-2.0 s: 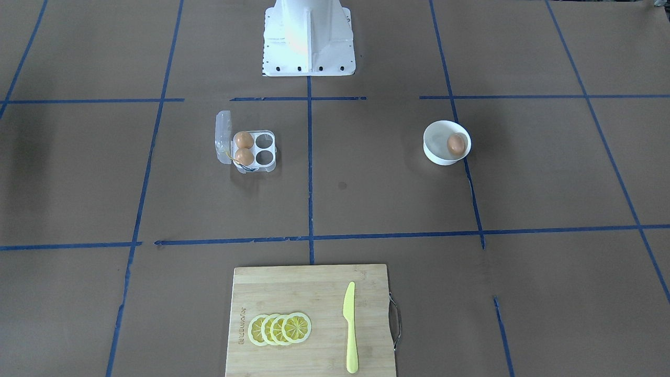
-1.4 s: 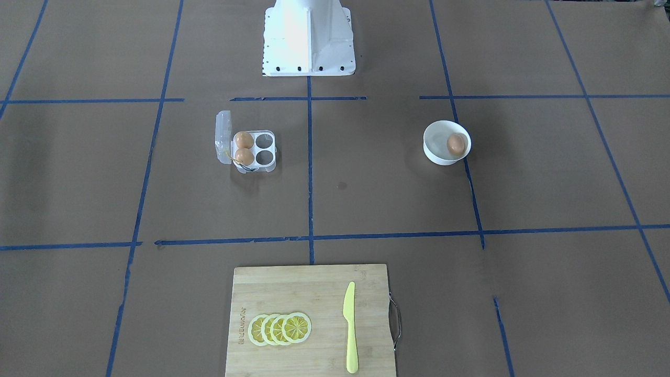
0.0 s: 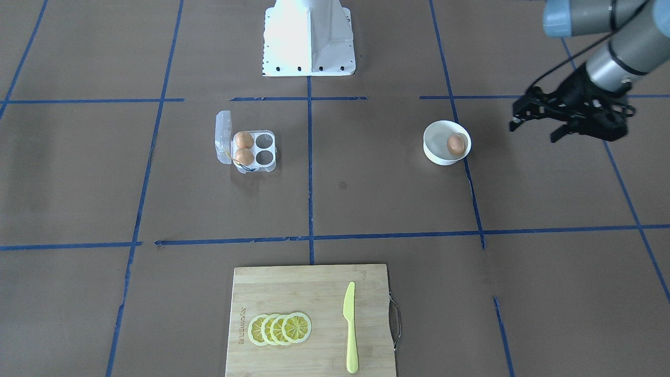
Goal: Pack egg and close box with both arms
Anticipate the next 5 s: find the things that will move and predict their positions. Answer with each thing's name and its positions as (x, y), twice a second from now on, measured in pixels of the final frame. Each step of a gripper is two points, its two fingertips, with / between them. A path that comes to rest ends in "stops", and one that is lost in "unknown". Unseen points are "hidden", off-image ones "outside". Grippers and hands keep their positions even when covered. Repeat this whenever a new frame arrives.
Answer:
robot's left gripper: (553, 140)/(514, 129) (472, 127)/(438, 124) (470, 132)/(438, 132) (470, 137)/(440, 138) (467, 138)/(439, 139) (463, 140)/(436, 140) (463, 141)/(437, 141) (463, 142)/(437, 143) stops

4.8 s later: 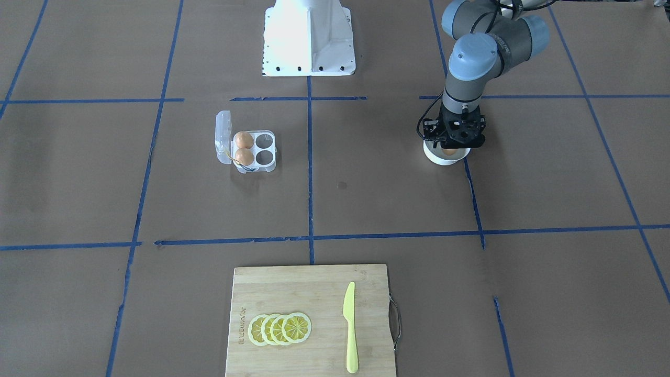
brown egg: (449, 145) (448, 145) (445, 144) (440, 142) (413, 141) (370, 141) (326, 140) (291, 139) (265, 136) (261, 140) (261, 140)
robot's left gripper: (461, 146)/(436, 147) (457, 147)/(439, 147) (457, 145)/(440, 146) (453, 140)/(435, 141) (433, 141)/(414, 142) (393, 138)/(374, 137) (342, 142)/(323, 139) (296, 144)/(278, 139) (275, 140)/(257, 134) (272, 142)/(254, 136) (281, 144)/(246, 132)

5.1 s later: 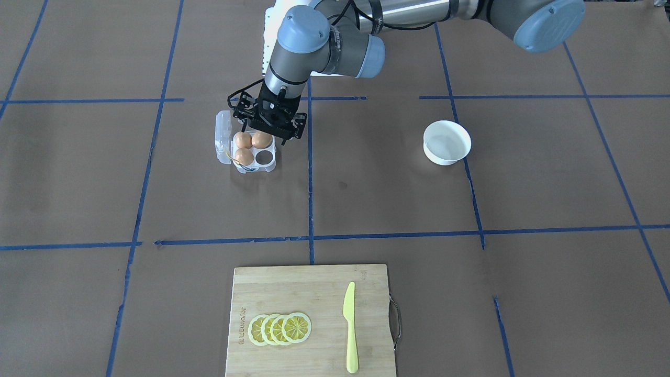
robot's left gripper: (281, 144)/(246, 132) (285, 149)/(248, 136) (334, 164)/(295, 150) (413, 193)/(372, 177) (452, 206)/(410, 189) (460, 209)/(418, 191) (461, 210)/(419, 192) (461, 209)/(419, 192) (498, 212)/(456, 194) (606, 202)/(561, 182) outside/(640, 160)
robot's right gripper: outside outside outside (99, 167)/(64, 175) (163, 151)/(130, 158) (190, 139)/(158, 147) (233, 134)/(202, 141) (264, 123)/(229, 129) (183, 143)/(146, 148) (20, 165)/outside outside

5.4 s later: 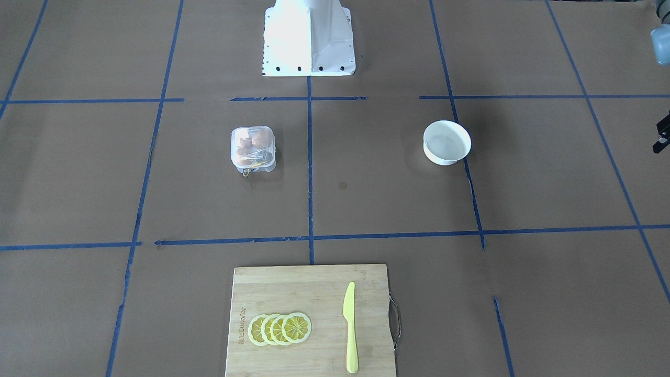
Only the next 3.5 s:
robot's left gripper: outside/(659, 151) outside/(662, 151) outside/(664, 144) outside/(666, 142) outside/(664, 133) outside/(663, 133) outside/(663, 138) outside/(664, 140)

